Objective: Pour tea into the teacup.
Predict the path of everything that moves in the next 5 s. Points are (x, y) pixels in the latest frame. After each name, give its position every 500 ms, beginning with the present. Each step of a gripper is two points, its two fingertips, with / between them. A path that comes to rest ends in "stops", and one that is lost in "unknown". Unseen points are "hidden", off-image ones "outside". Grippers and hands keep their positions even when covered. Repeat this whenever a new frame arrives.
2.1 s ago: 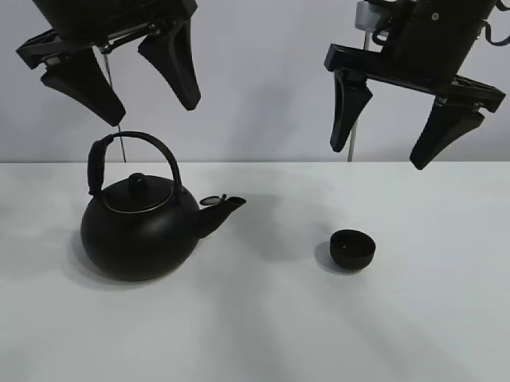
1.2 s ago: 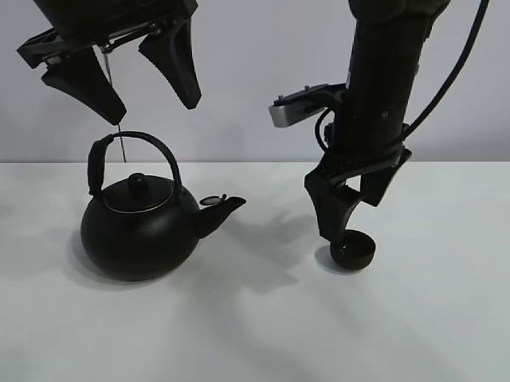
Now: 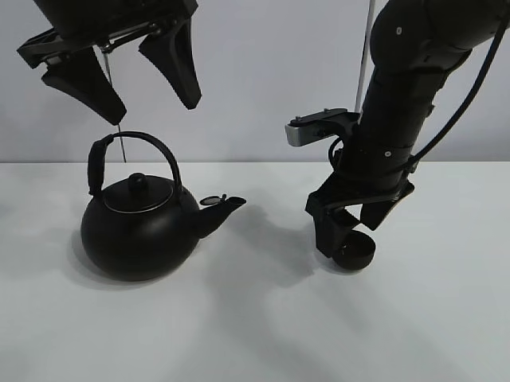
small black teacup: (352, 249) (352, 249) (329, 249) (292, 253) (284, 253) stops
left gripper: (118, 123)/(193, 107) (118, 123)/(193, 107) (119, 122)/(194, 106) (119, 121)/(194, 105) (120, 120)/(194, 104) (120, 120)/(194, 104) (120, 120)/(194, 104) (120, 120)/(194, 104) (120, 120)/(194, 104) (119, 118)/(192, 102) (94, 58)/(126, 56)
right gripper: (328, 255)/(371, 228) (331, 265)/(365, 243) (309, 264)/(342, 244) (273, 268)/(304, 246) (265, 271)/(298, 245) (291, 223)/(337, 209) (323, 165)/(383, 167) (354, 109)/(428, 126) (353, 106)/(428, 127) (349, 96)/(421, 117) (339, 63)/(407, 85)

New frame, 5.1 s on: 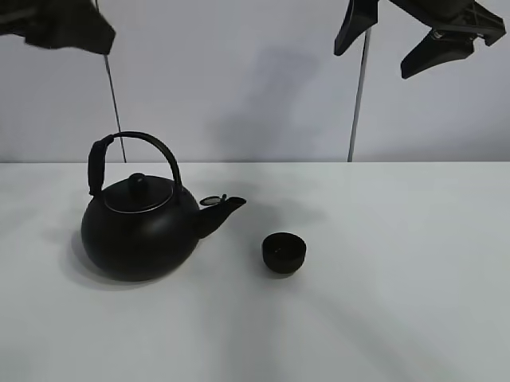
black teapot: (146, 218) (146, 218) (146, 218) (146, 218) (146, 218) (146, 218) (146, 218) (155, 215) (171, 207) (184, 197) (189, 185)
left gripper: (88, 44)/(111, 45) (88, 140)/(95, 135) (116, 156)/(106, 148) (122, 157)/(109, 148) (127, 157)/(111, 147) (130, 157)/(112, 146) (124, 157)/(113, 150) (132, 152)/(126, 147) (154, 142)/(149, 138) (175, 132)/(169, 127) (186, 120)/(180, 115)
right gripper: (337, 55)/(404, 78) (335, 45)/(400, 68) stops

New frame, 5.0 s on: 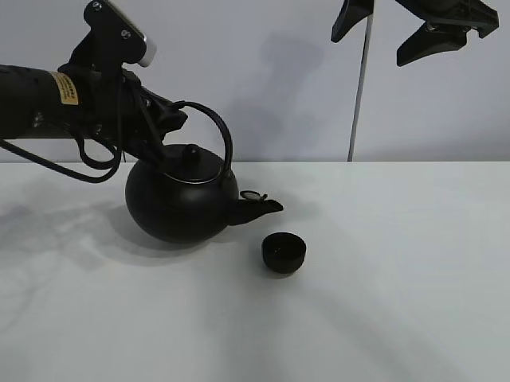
black teapot: (189, 185) (191, 188) (190, 187) (188, 186) (165, 195) (155, 209) (155, 221) (160, 224) (160, 225) (157, 229) (159, 224)
left gripper: (186, 120)/(180, 115) (189, 122)/(184, 117) (185, 122)/(180, 117) (181, 121)/(176, 116) (144, 130)/(138, 125) (127, 144)/(122, 139) (125, 156)/(119, 151) (128, 160)/(122, 155) (130, 165)/(125, 157) (140, 176)/(139, 156) (154, 156)/(140, 147)

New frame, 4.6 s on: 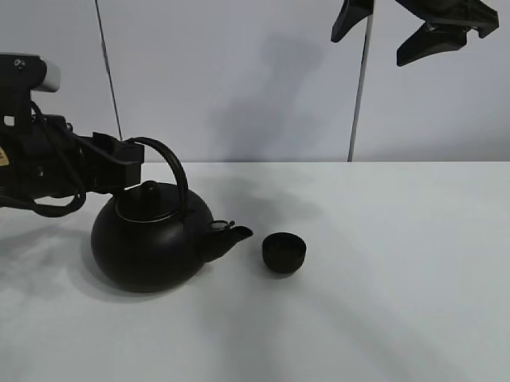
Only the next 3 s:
left gripper: (139, 171)/(143, 151) (157, 152)/(140, 146) (145, 156)/(133, 149) (97, 137)/(85, 131) (48, 58)/(125, 56) (93, 72)/(176, 58) (101, 109)/(183, 94)
right gripper: (334, 42)/(399, 65) (334, 42)/(399, 65) (334, 42)/(399, 65) (334, 42)/(399, 65) (334, 42)/(399, 65) (333, 74)/(403, 104) (339, 96)/(414, 127)

